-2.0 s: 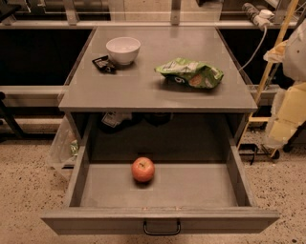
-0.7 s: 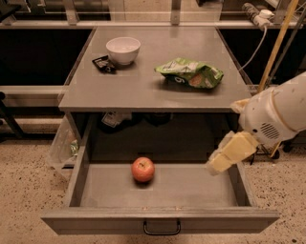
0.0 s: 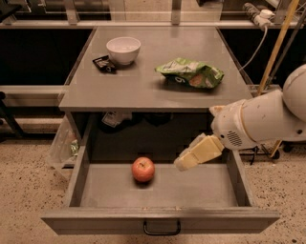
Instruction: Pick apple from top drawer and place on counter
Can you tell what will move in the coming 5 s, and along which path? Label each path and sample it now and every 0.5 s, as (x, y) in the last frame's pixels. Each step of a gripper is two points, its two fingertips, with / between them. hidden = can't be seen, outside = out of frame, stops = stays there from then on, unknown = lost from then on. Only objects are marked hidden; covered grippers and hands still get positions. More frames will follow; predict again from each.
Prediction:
red apple: (143, 170) (143, 170) (143, 170) (143, 170) (143, 170) (143, 170) (143, 170) (143, 165) (136, 156) (129, 146) (127, 131)
robot gripper: (177, 167)/(210, 110) (173, 169)/(206, 112) (161, 173)/(193, 121) (145, 177)/(179, 130) (130, 181)/(165, 138) (120, 183)/(154, 147) (123, 180)/(147, 153) (129, 172)/(146, 153) (121, 163)/(138, 143) (113, 155)/(131, 133) (111, 141)/(128, 118)

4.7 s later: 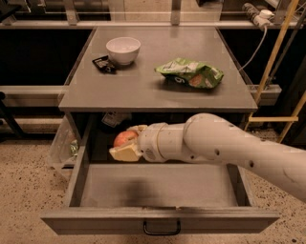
red apple: (127, 142) (128, 126) (129, 109) (125, 92) (118, 74) (117, 73) (109, 75) (100, 78) (99, 78) (99, 76) (100, 74)
robot gripper: (111, 152)/(128, 130) (112, 136)/(128, 112) (112, 120)/(128, 94) (109, 104)/(124, 76) (102, 86)/(118, 59) (102, 84)/(118, 59) (95, 85)/(112, 62) (87, 88)/(106, 66) (85, 89)/(106, 65) (84, 99)/(115, 56) (87, 101)/(120, 55)

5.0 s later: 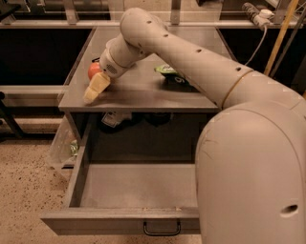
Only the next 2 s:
robot gripper: (87, 101)/(120, 55) (91, 98)/(122, 52) (95, 95)/(124, 50) (104, 95)/(135, 48) (124, 88)/(155, 41)

